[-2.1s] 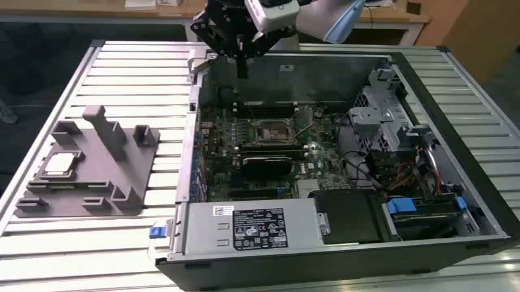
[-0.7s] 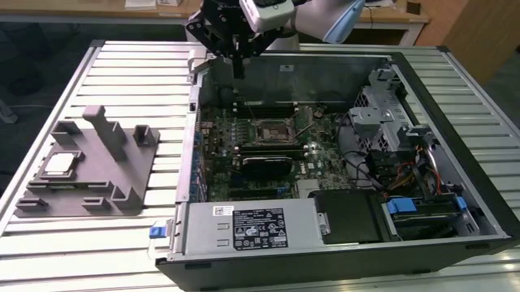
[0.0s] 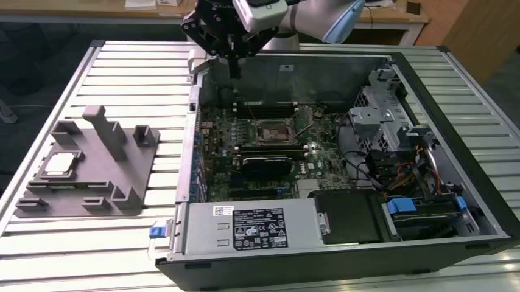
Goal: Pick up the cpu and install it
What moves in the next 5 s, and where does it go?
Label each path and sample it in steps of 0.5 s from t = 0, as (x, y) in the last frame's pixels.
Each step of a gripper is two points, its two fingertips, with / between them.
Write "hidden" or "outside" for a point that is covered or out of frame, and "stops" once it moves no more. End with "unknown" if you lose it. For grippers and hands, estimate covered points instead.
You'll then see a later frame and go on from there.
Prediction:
gripper: (234, 75)/(234, 75) (231, 75)/(231, 75) (227, 75)/(227, 75) (224, 75)/(224, 75) (221, 75)/(220, 75) (218, 75)/(218, 75) (216, 75)/(215, 75) (214, 75)/(213, 75) (211, 75)/(211, 75) (209, 75)/(209, 75) (206, 75)/(206, 75)

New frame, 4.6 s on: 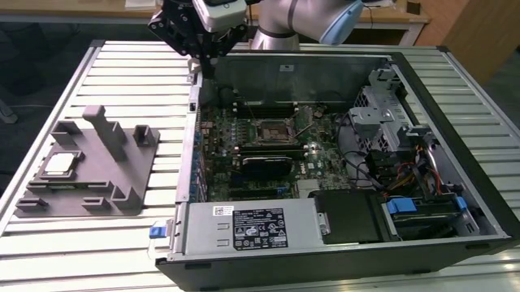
gripper: (209, 75)/(208, 75) (205, 75)/(205, 75) (203, 75)/(202, 75) (200, 75)/(199, 75) (197, 75)/(196, 75) (194, 75)/(193, 75) (191, 75)/(190, 75) (188, 75)/(187, 75) (183, 75)/(183, 75) (178, 75)/(178, 75) (173, 75)/(173, 75)

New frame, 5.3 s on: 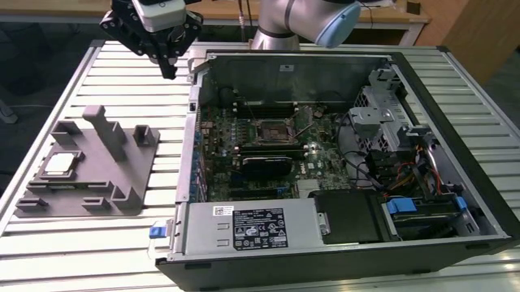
gripper: (170, 75)/(170, 75) (165, 75)/(165, 75) (160, 75)/(160, 75) (156, 75)/(155, 75) (151, 75)/(151, 75) (146, 75)/(146, 75) (142, 75)/(142, 75) (138, 75)/(138, 75) (134, 75)/(133, 75) (129, 75)/(129, 75) (125, 75)/(125, 75)

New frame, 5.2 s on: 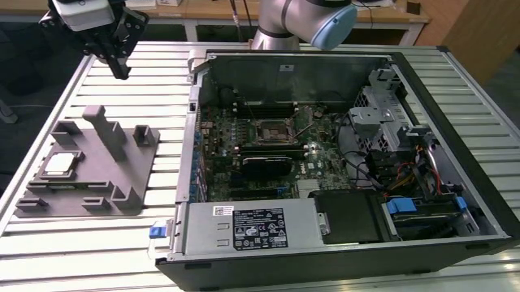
gripper: (123, 75)/(123, 75) (118, 75)/(118, 75) (113, 75)/(112, 75) (107, 75)/(106, 75) (101, 75)/(101, 75) (96, 75)/(95, 75) (91, 75)/(91, 75) (87, 75)/(87, 75) (83, 75)/(82, 75) (79, 75)/(78, 75) (75, 75)/(75, 75)

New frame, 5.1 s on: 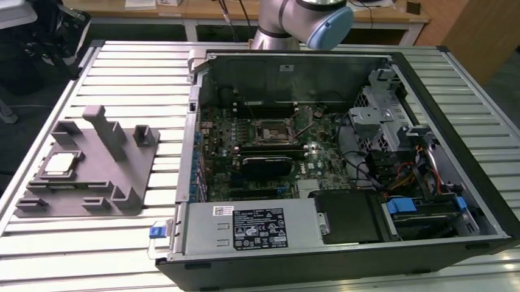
gripper: (74, 75)/(74, 75) (70, 75)/(70, 75) (66, 75)/(66, 75) (62, 75)/(62, 75) (58, 75)/(58, 75) (54, 75)/(54, 75) (51, 75)/(50, 75) (47, 75)/(46, 75) (42, 76)/(42, 76) (39, 78)/(39, 78) (39, 82)/(38, 82)

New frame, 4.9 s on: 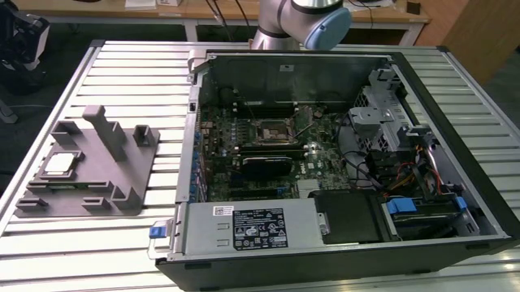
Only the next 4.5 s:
gripper: (39, 81)/(38, 81) (39, 84)/(39, 84) (40, 87)/(39, 87) (40, 91)/(40, 90) (41, 93)/(41, 93) (43, 96)/(42, 96) (44, 100)/(44, 100) (45, 103)/(44, 103) (45, 107)/(45, 107) (46, 108)/(45, 108)

